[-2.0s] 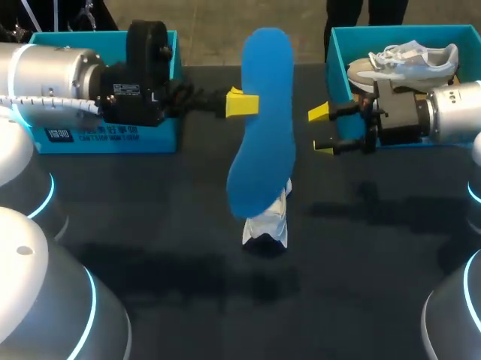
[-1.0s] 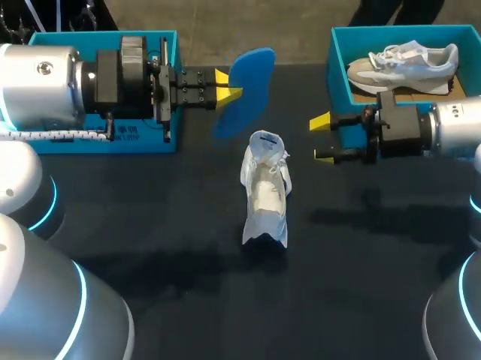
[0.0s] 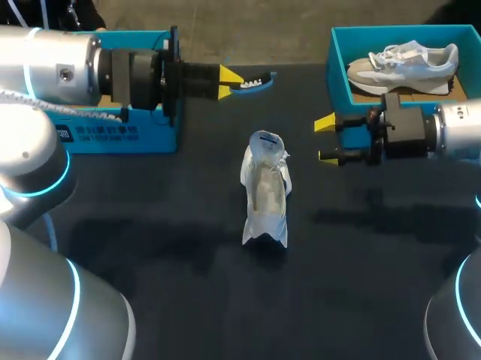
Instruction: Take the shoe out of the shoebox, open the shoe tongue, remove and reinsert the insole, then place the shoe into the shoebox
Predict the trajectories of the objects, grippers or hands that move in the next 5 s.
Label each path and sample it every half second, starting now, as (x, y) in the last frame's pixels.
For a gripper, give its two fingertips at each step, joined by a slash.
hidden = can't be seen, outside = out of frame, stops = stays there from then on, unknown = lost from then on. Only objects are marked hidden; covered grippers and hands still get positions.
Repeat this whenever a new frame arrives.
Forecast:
blue and black insole: (251, 83) (253, 81) (253, 104) (254, 130) (265, 141) (281, 144) (288, 149) (287, 147) (287, 145) (286, 146) (284, 147)
robot's left gripper: (242, 84)/(242, 85) (245, 79)/(245, 81) (243, 109)/(242, 110) (243, 139)/(243, 140) (258, 148)/(258, 148) (276, 148)/(276, 149) (284, 161)/(284, 162) (282, 162)/(282, 162) (282, 164)/(281, 164) (283, 160)/(276, 172) (275, 146)/(253, 178)
robot's right gripper: (315, 129)/(319, 154) (313, 128)/(317, 154) (313, 127)/(315, 154) (309, 121)/(313, 149) (297, 122)/(302, 151) (288, 118)/(293, 147) (288, 126)/(290, 141) (289, 128)/(291, 141) (288, 131)/(289, 136) (287, 133)/(287, 135) (286, 135)/(286, 136)

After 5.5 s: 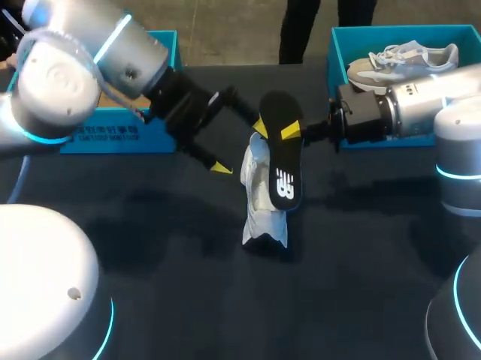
robot's left gripper: (265, 137)/(233, 169) (270, 120)/(232, 145) (276, 111)/(232, 126) (281, 104)/(235, 111) (294, 96)/(248, 99) (302, 94)/(256, 98) (305, 93)/(258, 98) (310, 85)/(263, 95) (290, 94)/(248, 109) (277, 102)/(242, 122) (266, 101)/(240, 126)

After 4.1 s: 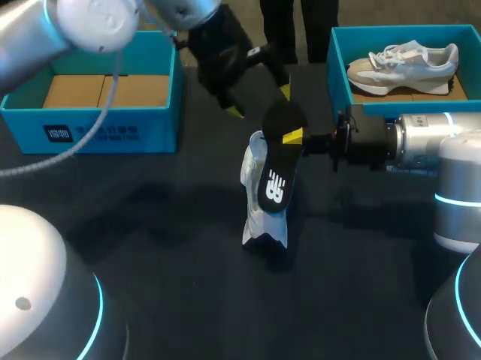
robot's left gripper: (286, 96)/(245, 112) (274, 104)/(240, 125) (265, 101)/(241, 126) (262, 103)/(248, 131) (268, 103)/(259, 132) (283, 108)/(276, 134) (283, 118)/(280, 129) (283, 126)/(282, 130) (283, 128)/(282, 130) (284, 130)/(283, 133) (283, 131)/(283, 134)
robot's right gripper: (283, 141)/(283, 143) (283, 139)/(283, 141) (285, 139)/(285, 140) (285, 138)/(285, 139) (281, 140)/(281, 141) (278, 142)/(278, 143) (276, 140)/(276, 141) (276, 139)/(276, 140) (276, 139)/(276, 140) (287, 135)/(287, 154) (295, 140)/(305, 156)

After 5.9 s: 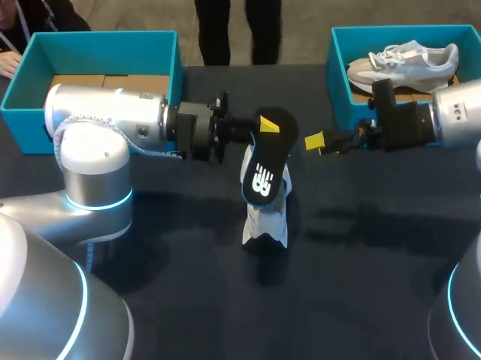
blue and black insole: (270, 155) (270, 155) (268, 160) (262, 162) (255, 165) (250, 166) (250, 165) (250, 169) (253, 174) (256, 179) (259, 184)
robot's left gripper: (278, 131)/(278, 133) (278, 131)/(278, 133) (278, 136)/(278, 139) (275, 143)/(275, 146) (270, 156)/(270, 159) (263, 160)/(263, 163) (262, 162)/(262, 164) (262, 169)/(262, 171) (260, 176)/(260, 179) (267, 179)/(267, 182) (269, 184)/(269, 186)
robot's right gripper: (307, 146)/(319, 150) (306, 146)/(319, 150) (308, 151)/(320, 151) (317, 168)/(329, 156) (315, 177)/(326, 163) (312, 186)/(323, 165) (307, 197)/(316, 167) (304, 204)/(312, 176) stops

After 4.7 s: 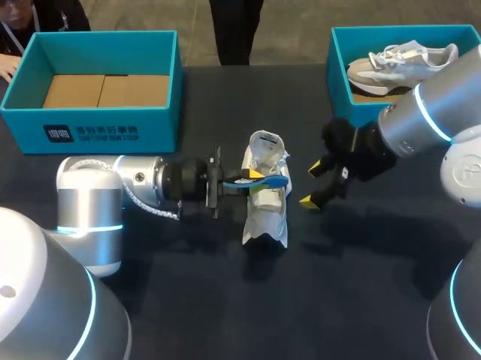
blue and black insole: (258, 181) (260, 185) (261, 188) (262, 191) (264, 193) (263, 195) (263, 193) (264, 189) stops
robot's left gripper: (268, 181)/(268, 183) (269, 186)/(269, 188) (269, 187)/(269, 189) (271, 187)/(271, 190) (271, 190)/(271, 192) (270, 190)/(269, 192) (269, 188)/(269, 190) (268, 184)/(268, 189) (272, 179)/(271, 188) (270, 188)/(270, 191) (269, 191)/(268, 194)
robot's right gripper: (304, 204)/(312, 176) (307, 208)/(313, 178) (309, 211)/(314, 180) (300, 209)/(304, 176) (295, 204)/(299, 171) stops

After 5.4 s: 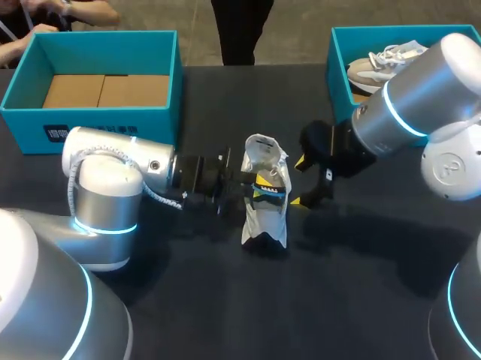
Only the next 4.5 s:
robot's left gripper: (270, 187)/(270, 190) (271, 184)/(270, 194) (268, 193)/(267, 196) (268, 193)/(267, 196) (269, 191)/(268, 193) (272, 180)/(269, 194) (271, 199)/(270, 201) (272, 196)/(272, 198) (271, 184)/(269, 194) (266, 200)/(266, 201)

